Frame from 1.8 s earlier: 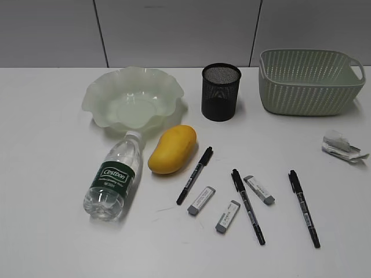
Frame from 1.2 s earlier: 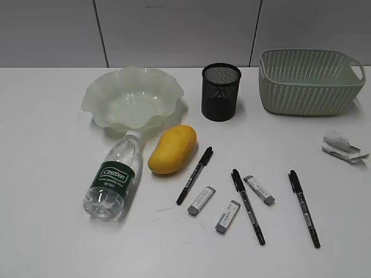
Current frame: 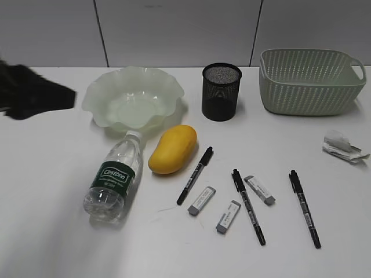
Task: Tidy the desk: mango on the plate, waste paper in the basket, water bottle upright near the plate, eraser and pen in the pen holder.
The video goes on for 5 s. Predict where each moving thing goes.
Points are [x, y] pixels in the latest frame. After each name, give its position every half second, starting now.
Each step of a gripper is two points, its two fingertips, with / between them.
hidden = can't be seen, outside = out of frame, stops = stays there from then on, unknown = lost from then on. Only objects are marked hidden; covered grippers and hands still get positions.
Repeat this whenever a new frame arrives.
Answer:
yellow mango: [172, 149] [172, 149] [174, 141] [180, 105] [185, 68] [172, 78] [159, 89] [148, 97] stops
robot's left gripper: [54, 97]/[69, 103] [164, 129]/[187, 141] [156, 129]/[184, 141] [157, 147]/[182, 160] [168, 76]/[195, 85] [122, 82]/[146, 88] [117, 87]/[145, 94] outside/[27, 65] outside stops

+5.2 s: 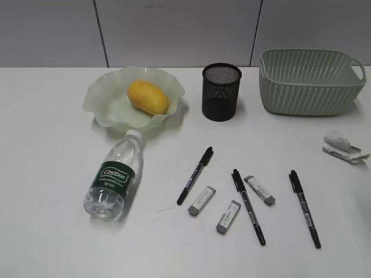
crumpled waste paper: [344, 147] [345, 142] [346, 137] hidden hidden hidden hidden hidden hidden hidden hidden
robot's left gripper: outside outside outside outside outside outside outside outside [83, 133]/[113, 144] [108, 146]/[140, 154] [109, 161]/[133, 168]
robot's right gripper: outside [331, 139]/[359, 127] [348, 138]/[349, 138] [346, 41]/[347, 41] [322, 46]/[352, 38] outside outside stops

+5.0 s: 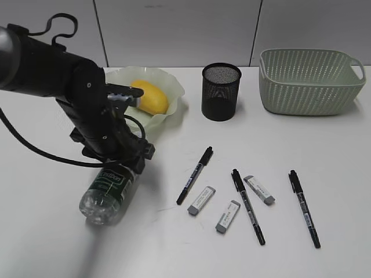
water bottle with green label: [112, 180] [84, 122] [75, 107] [82, 138] [82, 146] [91, 141] [104, 125] stops
robot's left gripper: [111, 160]/[135, 167] [84, 119]/[111, 126] [75, 99]/[99, 104] [83, 122]/[107, 128] [84, 133]/[109, 142] [86, 125]/[112, 137] [87, 97]/[113, 107] [64, 53]/[93, 62] outside stops

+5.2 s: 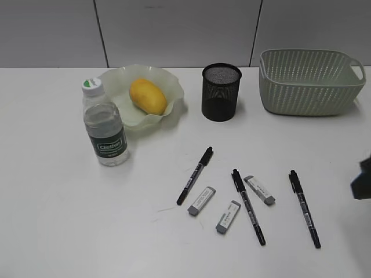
black marker pen: [304, 209] [303, 207] [276, 161] [249, 114] [222, 68] [218, 86] [225, 85] stops
robot's left gripper: outside outside outside outside outside outside outside [5, 19]/[19, 25] [178, 112]/[198, 126] [182, 140]/[203, 155] [198, 145]/[214, 155]
robot's right gripper: [363, 193]/outside [287, 181]/[311, 179] [283, 157]/[290, 156] outside [218, 32]/[243, 27] [350, 48]/outside outside stops

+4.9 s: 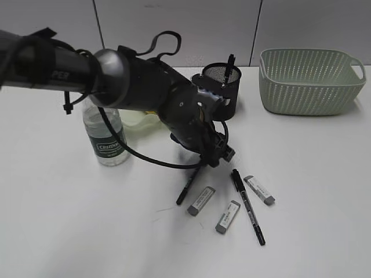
black marker pen: [195, 175] [209, 115] [234, 14] [217, 48] [220, 83] stops
black marker pen: [248, 206] [248, 206] [248, 206] [248, 206] [248, 206] [248, 206] [248, 206] [248, 206] [247, 196] [239, 133] [232, 69]
robot's left gripper: [196, 142]/[214, 153] [203, 150]/[208, 153] outside [228, 23]/[234, 24] [223, 25]/[242, 30] [117, 38]/[136, 48] outside stops
robot's right gripper: outside outside outside outside outside outside outside outside [272, 157]/[293, 152] [226, 179]/[243, 173] [223, 148]/[228, 147]

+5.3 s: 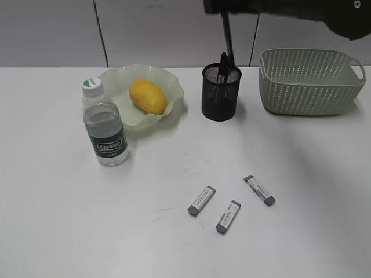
black marker pen: [227, 34] [218, 70] [215, 84] stops
robot's left gripper: outside outside outside outside outside/[6, 104] [190, 156]/[214, 176] [197, 186]/[209, 197] [247, 94]/[254, 98] [229, 41]/[235, 43] [175, 27]/[191, 32] outside
robot's right gripper: outside [218, 40]/[226, 38] [264, 4]/outside outside stops

